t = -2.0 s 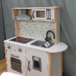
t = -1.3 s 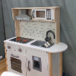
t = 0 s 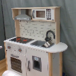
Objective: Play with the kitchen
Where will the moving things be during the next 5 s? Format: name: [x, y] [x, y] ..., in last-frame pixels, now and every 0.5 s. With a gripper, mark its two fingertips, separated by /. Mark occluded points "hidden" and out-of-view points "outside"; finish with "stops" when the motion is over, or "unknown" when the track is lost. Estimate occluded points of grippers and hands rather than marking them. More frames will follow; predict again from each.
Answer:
gripper: outside/[2, 46] [2, 38]/[4, 42] [5, 34]/[7, 39] [9, 32]/[10, 37] [13, 31]/[13, 36] [16, 29]/[16, 35] [20, 29]/[19, 34] [24, 29]/[22, 34] [28, 31]/[25, 35] [31, 33]/[28, 36] [34, 34]/[31, 37]

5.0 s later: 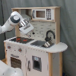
small silver pot: [47, 44] [47, 44] [47, 44] [47, 44] [47, 44] [48, 44] [48, 44] [47, 42] [44, 39] [38, 36] [32, 34]
gripper: [34, 34]/[31, 37] [37, 35]/[34, 38] [39, 36]/[36, 38] [41, 37]/[38, 38] [42, 39]/[40, 40] [45, 42]/[43, 43] [47, 44]/[44, 45] [45, 42]/[45, 42] [41, 37]/[41, 37] [36, 35]/[36, 35] [30, 34]/[30, 34]

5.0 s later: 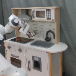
small silver pot: [32, 34] [28, 34] [23, 33] [20, 34] [19, 35] [19, 36] [19, 37] [18, 37] stops
gripper: [30, 34]/[30, 34] [26, 34]/[26, 34] [21, 34]/[21, 34] [18, 34]/[18, 34] [17, 36]/[17, 36] [17, 37]/[17, 37] [18, 37]/[18, 37] [18, 36]/[16, 38] [19, 32]/[16, 36] [16, 29]/[14, 33] [12, 28]/[11, 32]

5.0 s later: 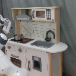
gripper: [12, 28]/[11, 32] [9, 28]/[8, 32] [6, 27]/[6, 32] [2, 28]/[3, 32] outside/[1, 34] outside outside outside outside outside outside

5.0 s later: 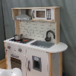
gripper: outside outside outside outside/[1, 49] outside/[2, 51] outside/[4, 51] [3, 50]/[8, 52] [6, 49]/[11, 52] [8, 49]/[12, 52] [10, 48]/[15, 52] [14, 48]/[18, 52]

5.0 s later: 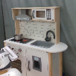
gripper: [14, 48]/[18, 52] [15, 47]/[20, 52] [17, 46]/[21, 52] [18, 46]/[22, 52] [20, 46]/[22, 53] [19, 47]/[21, 53] [20, 47]/[22, 53] [21, 50]/[21, 50] stops

